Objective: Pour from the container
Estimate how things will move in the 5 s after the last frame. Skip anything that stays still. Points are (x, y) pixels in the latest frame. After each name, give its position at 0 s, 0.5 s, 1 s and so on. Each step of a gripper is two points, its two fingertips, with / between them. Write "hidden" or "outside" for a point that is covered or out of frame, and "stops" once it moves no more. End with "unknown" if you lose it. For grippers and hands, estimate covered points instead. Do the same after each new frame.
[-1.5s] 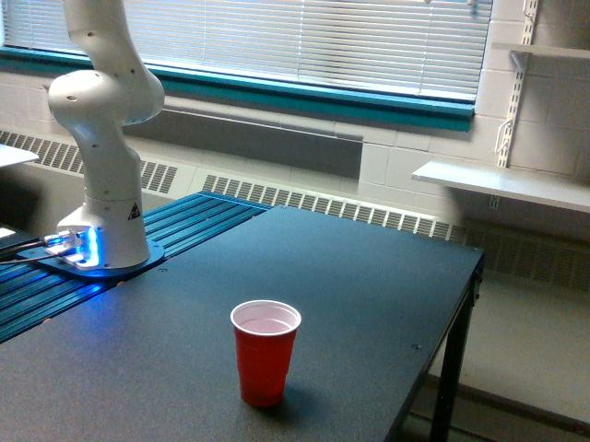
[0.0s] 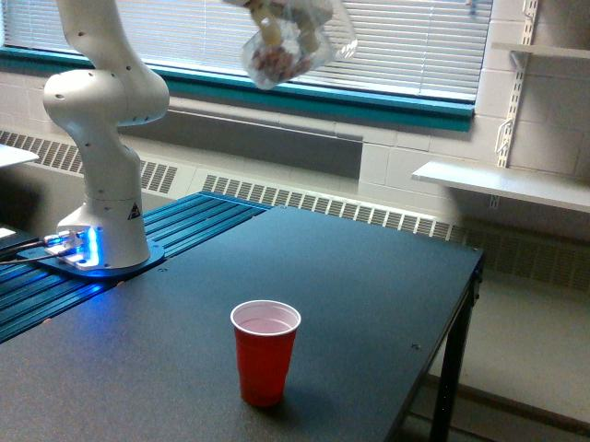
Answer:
clear plastic cup: (300, 42) (274, 100) (248, 158) (231, 205) (224, 242) (225, 256) (228, 258) (227, 261) (228, 260) (223, 257) (228, 259)
wrapped candies: (278, 64) (252, 115) (225, 166) (209, 206) (208, 240) (213, 254) (222, 261) (215, 255) (214, 251) (209, 247) (219, 258)
gripper: (294, 40)/(297, 41) (255, 104)/(259, 104) (237, 162)/(241, 162) (222, 202)/(227, 201) (210, 240)/(215, 239) (216, 248)/(220, 247) (217, 249)/(221, 248) (214, 252)/(218, 251) (217, 249)/(222, 248) (209, 244)/(214, 243) (214, 244)/(218, 243)

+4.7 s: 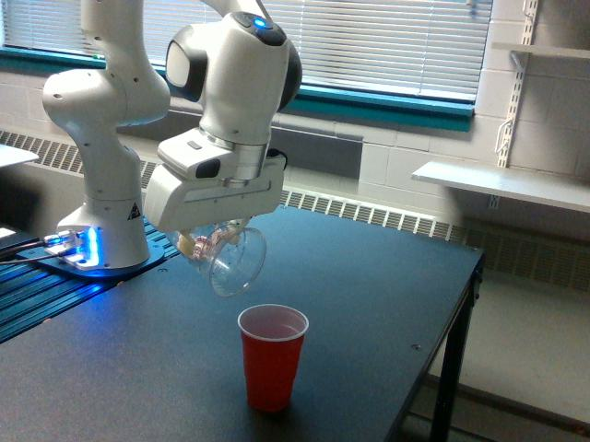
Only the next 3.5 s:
clear plastic cup: (220, 255) (233, 261) (243, 264) (248, 267) (251, 262) (271, 235) (306, 214) (316, 222)
wrapped candies: (206, 245) (228, 267) hidden hidden hidden hidden hidden hidden
gripper: (208, 243)/(213, 242) (219, 246)/(223, 245) (231, 251)/(235, 250) (232, 254)/(237, 253) (239, 253)/(243, 252) (247, 234)/(250, 233) (311, 218)/(313, 216) unknown

